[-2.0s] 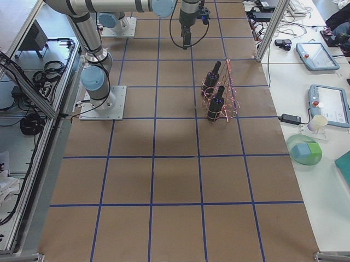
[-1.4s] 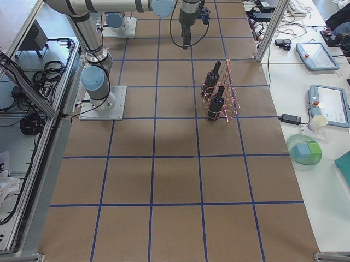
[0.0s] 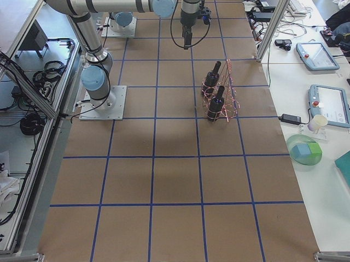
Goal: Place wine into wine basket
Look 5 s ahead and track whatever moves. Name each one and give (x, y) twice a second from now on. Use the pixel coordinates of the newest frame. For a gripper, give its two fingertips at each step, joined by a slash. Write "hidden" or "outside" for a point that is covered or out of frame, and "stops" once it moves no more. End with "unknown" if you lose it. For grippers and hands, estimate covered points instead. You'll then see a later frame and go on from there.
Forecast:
dark wine bottle: hidden hidden hidden hidden hidden hidden (181, 29) (177, 34) (174, 39) (173, 41) (173, 43)
robot's left gripper: outside outside outside outside outside (190, 1)/(191, 4) (182, 12)/(183, 15) (176, 19)/(178, 22) (174, 24)/(177, 26) (173, 27)/(176, 29) (173, 29)/(176, 31)

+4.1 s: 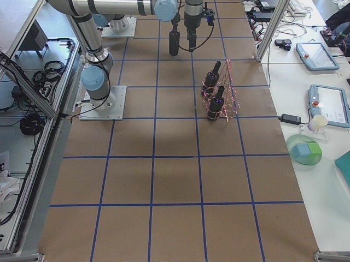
robot's left gripper: (174, 24)/(177, 26) (173, 27)/(176, 29) (173, 28)/(176, 31) (171, 23)/(179, 29) (182, 4)/(189, 11) outside/(192, 1) outside outside outside outside outside
robot's right gripper: (189, 40)/(191, 51) (189, 41)/(191, 52) (189, 41)/(191, 52) (190, 41)/(192, 52) (190, 41)/(192, 52) (192, 36)/(194, 46) (183, 23)/(185, 32) (175, 20)/(176, 28) (173, 22)/(174, 30) (172, 28)/(172, 35) (172, 28)/(172, 35)

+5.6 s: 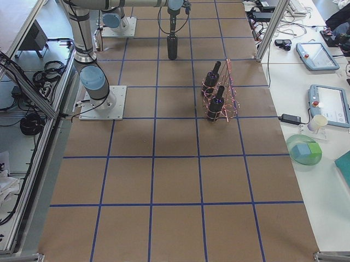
dark wine bottle: (172, 44) (174, 42) (177, 39) (180, 42) (185, 50) (194, 63) (201, 69) (207, 72) (213, 76) (215, 79) (214, 81)
robot's right gripper: (172, 29)/(172, 34) (171, 31)/(172, 33) (175, 26)/(175, 30) (180, 23)/(181, 26) (182, 34)/(184, 38) (191, 47)/(194, 51) (203, 53)/(206, 57) (210, 57)/(214, 61) (214, 60)/(218, 64) (214, 64)/(218, 68) (213, 66)/(216, 70)

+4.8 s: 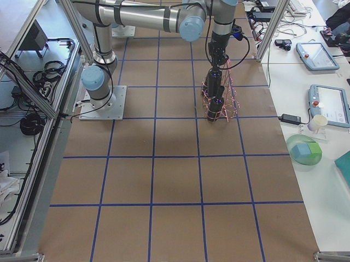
dark wine bottle: (214, 80) (214, 82) (213, 84) (212, 86) (212, 88) (212, 89) (211, 90) stops
robot's right gripper: (214, 65)/(217, 69) (213, 67)/(216, 71) (213, 69)/(216, 73) (212, 72)/(215, 76) (213, 74)/(216, 77) (213, 75)/(216, 79) (211, 77)/(214, 81) (210, 78)/(214, 82) (209, 74)/(215, 81) (200, 54)/(208, 66) (193, 36)/(196, 47)

